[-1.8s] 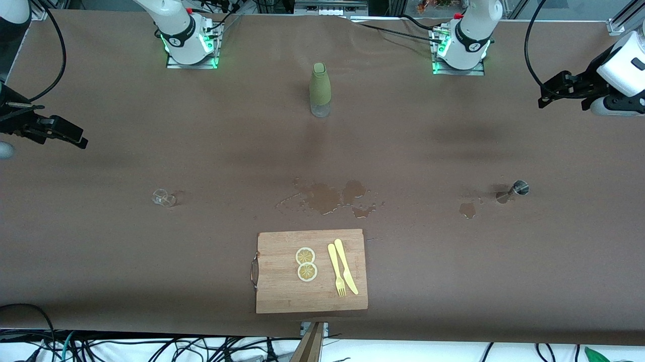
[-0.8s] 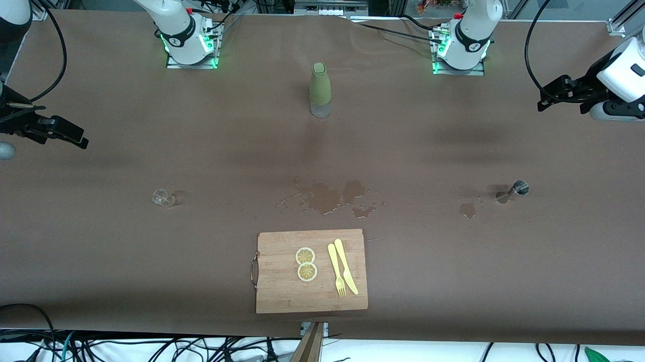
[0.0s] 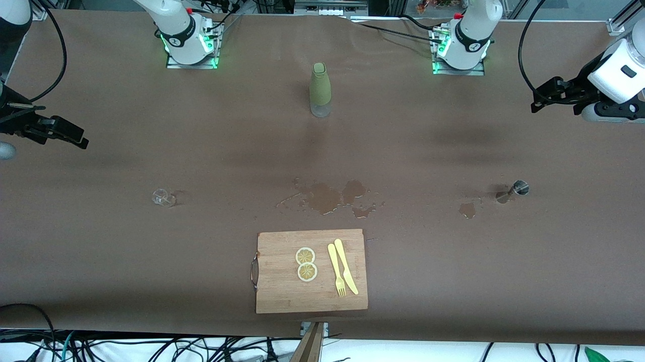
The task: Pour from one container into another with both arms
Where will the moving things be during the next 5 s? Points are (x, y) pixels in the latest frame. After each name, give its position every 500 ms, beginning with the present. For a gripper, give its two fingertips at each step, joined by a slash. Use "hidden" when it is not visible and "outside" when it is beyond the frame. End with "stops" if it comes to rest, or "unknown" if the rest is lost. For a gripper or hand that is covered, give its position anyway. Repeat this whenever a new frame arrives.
robot's left gripper: (534, 108)/(572, 110) (532, 113)/(570, 114) (531, 114)/(569, 115) (529, 114)/(567, 115) (526, 114)/(564, 115) (527, 114)/(565, 115) (530, 114)/(568, 115) (542, 121)/(580, 123) (564, 140)/(597, 151) (569, 152)/(589, 176) (547, 167)/(558, 195)
robot's right gripper: (46, 141)/(84, 145) (46, 141)/(84, 146) (46, 141)/(84, 146) (46, 141)/(84, 146) (46, 141)/(84, 146) (46, 141)/(84, 146) (51, 145)/(90, 145) (60, 165)/(93, 148) (88, 185)/(105, 160) (107, 200)/(115, 171) (126, 209)/(132, 181)

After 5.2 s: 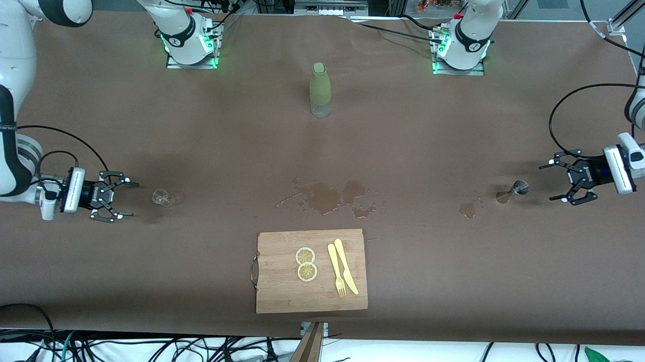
small clear glass: (162, 198) (162, 198) (162, 198) (162, 198) (164, 200) (173, 200) (195, 200) (213, 200) (232, 201) (256, 199) (282, 193)
metal jigger: (513, 192) (513, 192) (513, 192) (513, 192) (513, 192) (513, 192) (511, 193) (506, 194) (489, 199) (458, 205) (422, 204)
robot's left gripper: (540, 170)/(550, 198) (531, 173)/(541, 200) (520, 178)/(531, 204) (509, 181)/(520, 206) (499, 186)/(511, 211) (496, 187)/(507, 212) (494, 193)/(501, 207) (493, 199)/(494, 201) (474, 203)/(475, 205) (439, 211)/(440, 213) (400, 208)/(401, 210)
robot's right gripper: (132, 213)/(138, 185) (155, 218)/(158, 191) (166, 218)/(168, 192) (167, 217)/(169, 193) (170, 211)/(171, 198) (181, 205)/(180, 191) (204, 204)/(202, 190) (222, 203)/(220, 189) (240, 209)/(239, 195) (265, 202)/(266, 188) (290, 198)/(294, 186)

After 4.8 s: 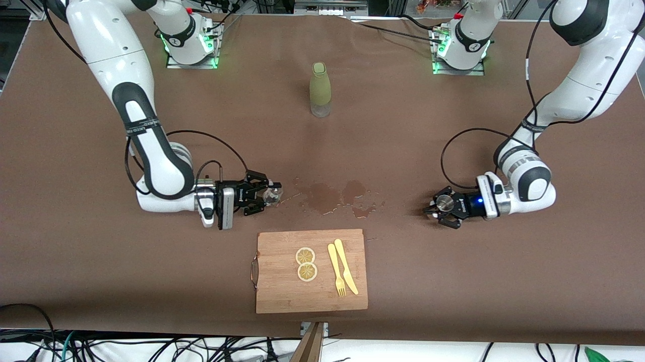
small clear glass: (272, 195) (293, 191) (315, 187) (327, 182) (336, 176) (341, 175) (344, 175) (344, 175) (344, 176) (342, 179) (338, 182)
metal jigger: (439, 206) (403, 201) (366, 195) (349, 194) (341, 194) stops
robot's left gripper: (421, 211)/(422, 213) (377, 201)/(377, 204) (349, 196)/(349, 199) (335, 197)/(336, 200) (329, 197)/(329, 200) stops
robot's right gripper: (279, 199)/(281, 186) (307, 194)/(312, 183) (322, 189)/(328, 180) (331, 183)/(339, 176) (340, 175)/(349, 170) (345, 171)/(354, 167) (346, 172)/(355, 168) (347, 172)/(356, 170) (349, 173)/(357, 172) (351, 176)/(359, 175) (352, 178)/(360, 177)

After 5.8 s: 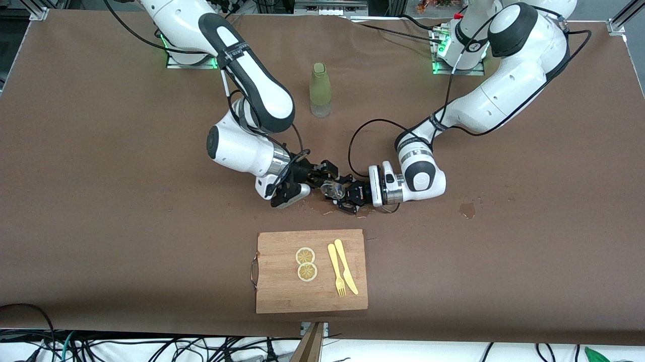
small clear glass: (331, 188) (286, 193) (240, 199) (200, 202) (174, 199) (174, 191) (171, 187) (167, 186) stops
metal jigger: (337, 193) (340, 201) (356, 213) (404, 225) (470, 230) (509, 212) (516, 202) (512, 197) (507, 193) (504, 191) (501, 190)
robot's left gripper: (325, 198)/(325, 200) (327, 206)/(327, 208) (334, 213)/(334, 216) (386, 230)/(387, 233) (453, 234)/(454, 236) (492, 214)/(493, 216) (497, 204)/(498, 207) (492, 200)/(493, 203) (489, 198)/(490, 200) (484, 194)/(485, 197) (482, 193)/(483, 195)
robot's right gripper: (331, 188)/(342, 182) (286, 192)/(298, 184) (237, 205)/(246, 194) (193, 213)/(199, 199) (176, 208)/(180, 194) (178, 200)/(181, 187) (175, 196)/(178, 183) (171, 195)/(174, 182) (166, 200)/(171, 175) (154, 196)/(158, 170) (146, 185)/(148, 159)

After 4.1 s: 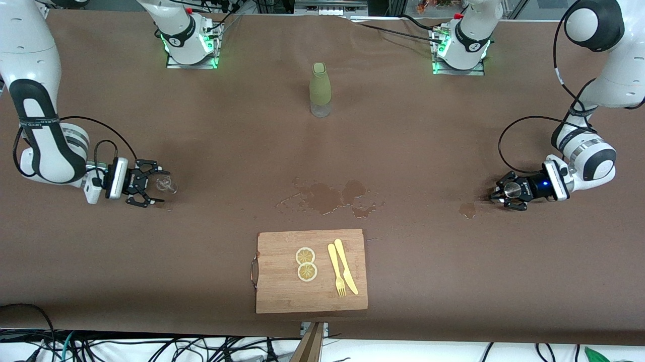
robot's left gripper: (488, 197)/(489, 200) (483, 193)/(484, 196) (482, 193)/(483, 195) (481, 191)/(483, 197) (481, 190)/(484, 197) (482, 186)/(487, 201) (488, 181)/(497, 206) (513, 170)/(520, 197) (555, 156)/(563, 185) (563, 150)/(578, 178) (527, 142)/(555, 158)
robot's right gripper: (163, 199)/(168, 174) (152, 192)/(156, 167) (144, 182)/(146, 157) (138, 180)/(140, 155) (128, 179)/(131, 152) (115, 175)/(124, 148) (117, 163)/(135, 137) (121, 148)/(149, 128) (108, 133)/(143, 125) (67, 123)/(105, 125) (44, 118)/(84, 122)

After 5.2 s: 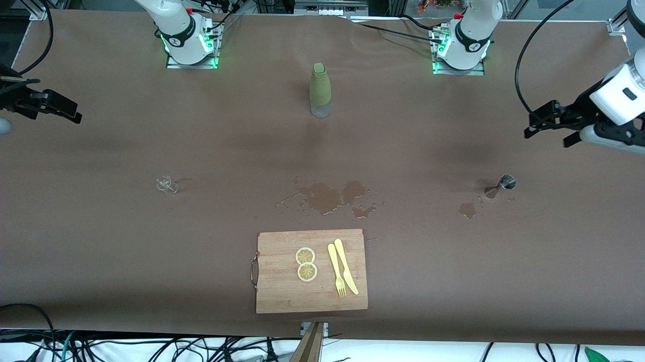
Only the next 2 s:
robot's left gripper: (528, 134)/(564, 142) (548, 113)/(587, 117) (547, 104)/(586, 109) (551, 105)/(590, 109) (551, 110)/(590, 114)

